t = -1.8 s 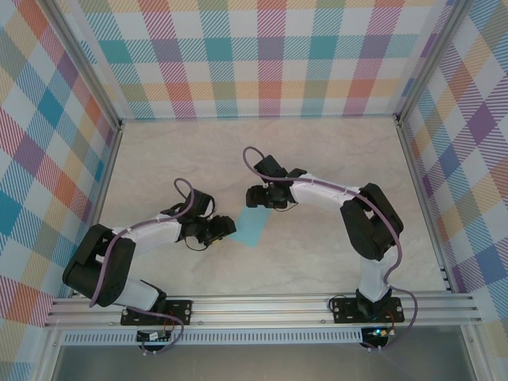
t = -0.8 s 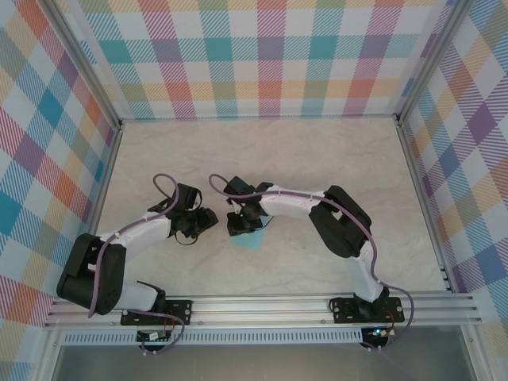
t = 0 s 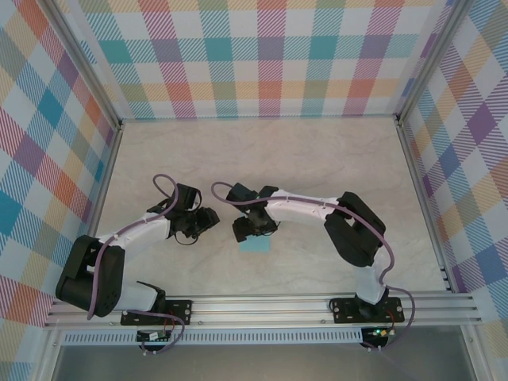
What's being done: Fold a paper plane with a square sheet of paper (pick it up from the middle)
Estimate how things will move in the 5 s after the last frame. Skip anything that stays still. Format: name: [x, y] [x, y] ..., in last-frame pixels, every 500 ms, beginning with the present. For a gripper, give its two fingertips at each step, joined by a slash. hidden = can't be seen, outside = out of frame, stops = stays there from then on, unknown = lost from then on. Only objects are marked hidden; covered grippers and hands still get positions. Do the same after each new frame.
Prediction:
robot's right gripper: [243, 236]/[263, 229] [242, 244]/[263, 236] [245, 243]/[261, 236] [245, 241]/[262, 236] [244, 241]/[262, 236] [242, 245]/[263, 235] [246, 243]/[263, 237] [245, 242]/[263, 237] [246, 243]/[264, 237] [240, 249]/[264, 237] [241, 250]/[264, 237]

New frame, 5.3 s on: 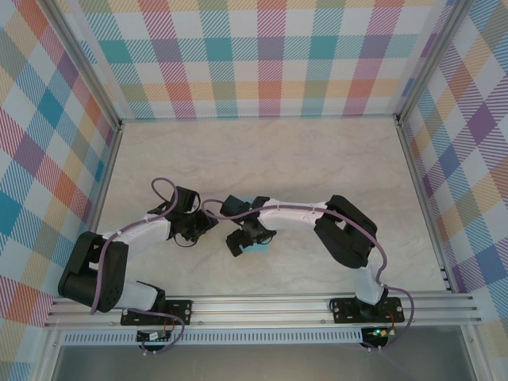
robot's left gripper: [205, 231]/[215, 223] [205, 231]/[215, 223] [205, 231]/[215, 223] [205, 231]/[215, 223] [205, 231]/[215, 223] [211, 229]/[220, 222] [231, 224]/[239, 217] [240, 225]/[248, 217] [241, 224]/[247, 220] [240, 226]/[243, 224] [240, 226]/[243, 223]
robot's right gripper: [241, 251]/[264, 237] [243, 248]/[264, 237] [242, 248]/[264, 237] [241, 248]/[264, 237] [241, 248]/[264, 237] [246, 245]/[264, 238] [246, 241]/[261, 238] [243, 240]/[259, 237] [243, 239]/[259, 235] [247, 229]/[264, 227] [246, 226]/[264, 224]

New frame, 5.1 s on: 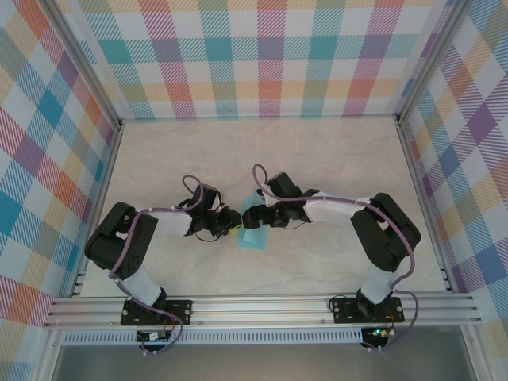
robot's left gripper: [240, 226]/[243, 223] [240, 226]/[244, 223] [241, 225]/[245, 222] [249, 225]/[252, 222] [242, 234]/[243, 233] [240, 238]/[241, 238] [241, 237]/[241, 237] [242, 235]/[244, 233] [247, 226]/[251, 223] stops
robot's right gripper: [245, 224]/[263, 223] [245, 219]/[263, 222] [253, 222]/[262, 224] [255, 222]/[261, 224] [251, 225]/[261, 225] [250, 228]/[259, 225] [251, 224]/[257, 223] [255, 229]/[261, 229] [256, 228]/[261, 229] [259, 226]/[263, 228] [262, 218]/[273, 220]

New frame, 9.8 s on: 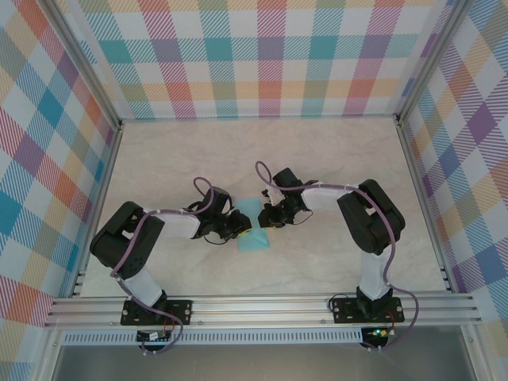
robot's left gripper: [249, 230]/[252, 228] [249, 230]/[252, 228] [249, 230]/[251, 228] [248, 230]/[251, 228] [248, 230]/[251, 228] [248, 230]/[251, 229] [248, 230]/[251, 229] [248, 230]/[251, 228] [254, 229]/[257, 227] [259, 240]/[260, 239] [258, 239]/[260, 239]
robot's right gripper: [260, 226]/[262, 226] [262, 218]/[266, 219] [256, 241]/[258, 241] [258, 242]/[260, 242] [259, 243]/[260, 243] [264, 247]/[265, 247] [263, 241]/[264, 241] [265, 244]/[267, 244] [266, 244]/[267, 244] [266, 244]/[266, 244] [263, 238]/[264, 238]

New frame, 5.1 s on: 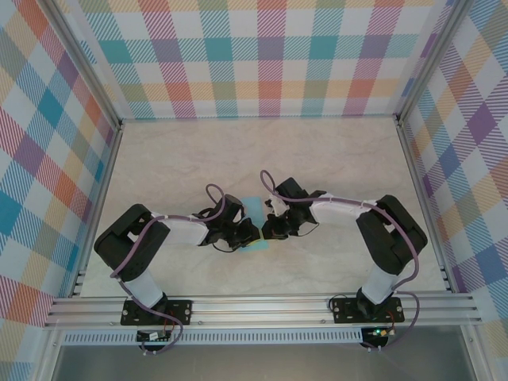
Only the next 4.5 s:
robot's left gripper: [258, 239]/[260, 239] [258, 239]/[259, 238] [250, 232]/[252, 231] [236, 220]/[237, 219] [223, 211]/[229, 208] [230, 228]/[239, 221] [239, 232]/[248, 225] [243, 229]/[251, 223] [248, 223]/[250, 221] [240, 215]/[240, 215]
robot's right gripper: [263, 238]/[264, 238] [266, 244]/[266, 244] [266, 244]/[267, 244] [266, 244]/[267, 244] [257, 220]/[265, 220] [257, 220]/[261, 220] [259, 223]/[263, 224] [259, 222]/[263, 223] [259, 222]/[263, 223] [270, 196]/[290, 199]

